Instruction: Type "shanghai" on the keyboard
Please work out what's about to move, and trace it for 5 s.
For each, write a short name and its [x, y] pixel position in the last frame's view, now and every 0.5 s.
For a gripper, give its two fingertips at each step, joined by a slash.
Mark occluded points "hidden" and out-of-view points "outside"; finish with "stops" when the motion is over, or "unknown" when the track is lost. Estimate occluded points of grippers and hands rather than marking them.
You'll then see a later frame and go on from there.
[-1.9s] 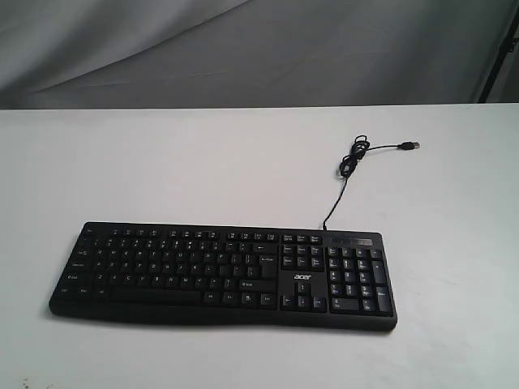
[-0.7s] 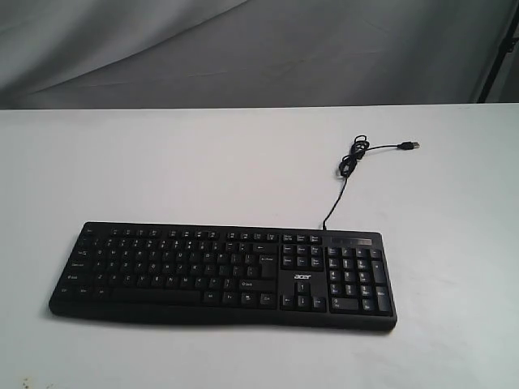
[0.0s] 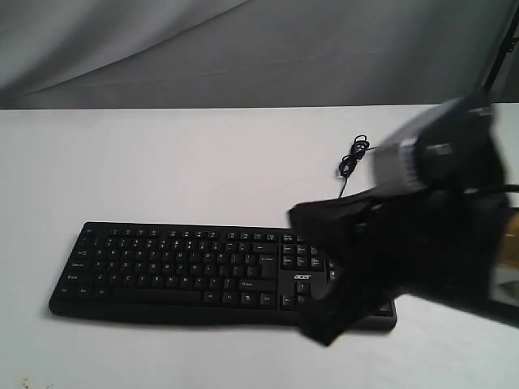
robot's right gripper: [303, 211]/[303, 211] [111, 264]/[111, 264] [98, 257]/[98, 257] [107, 259]/[107, 259] [108, 262]/[108, 262] [107, 261]/[107, 261] [107, 263]/[107, 263] [134, 248]/[134, 248] [163, 255]/[163, 255] [165, 258]/[165, 258] [161, 260]/[161, 260]

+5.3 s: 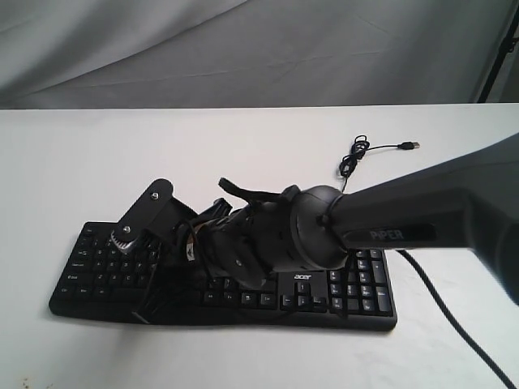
robot's right gripper: [161, 260]/[161, 260] [162, 263]/[162, 263] [161, 261]/[161, 261] [93, 257]/[93, 257] [86, 255]/[86, 255] [89, 261]/[89, 261] [90, 262]/[90, 262] [90, 262]/[90, 262] [112, 243]/[112, 243] [170, 274]/[170, 274] [168, 274]/[168, 274]

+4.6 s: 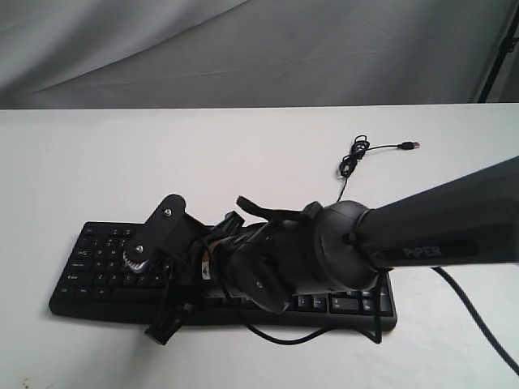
robot's right gripper: [171, 276]/[171, 276] [168, 274]/[168, 274] [168, 276]/[168, 276] [163, 274]/[163, 274] [143, 258]/[143, 258] [144, 261]/[144, 261] [146, 267]/[146, 267] [145, 265]/[145, 265] [158, 258]/[158, 258] [159, 259]/[159, 259] [161, 264]/[161, 264]

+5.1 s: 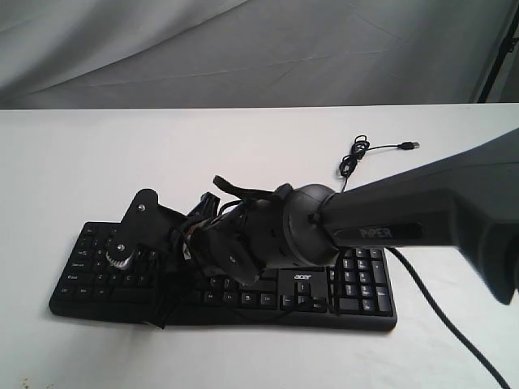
robot's right gripper: [160, 262]/[160, 262] [129, 246]/[129, 246] [95, 260]/[95, 260] [88, 261]/[88, 261] [88, 261]/[88, 261] [124, 248]/[124, 248] [192, 243]/[192, 243] [185, 248]/[185, 248] [185, 245]/[185, 245] [188, 252]/[188, 252] [186, 215]/[186, 215]

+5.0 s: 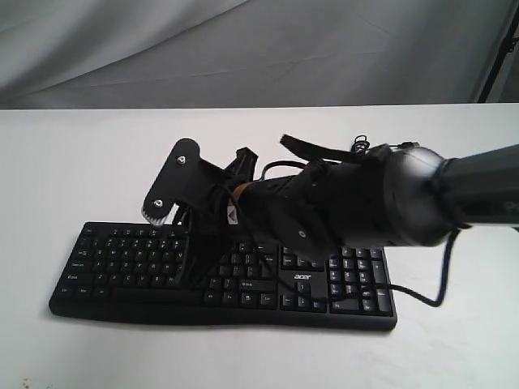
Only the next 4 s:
robot's right gripper: [184, 218]/[184, 218] [203, 212]/[203, 212] [323, 268]/[323, 268] outside outside outside outside stops

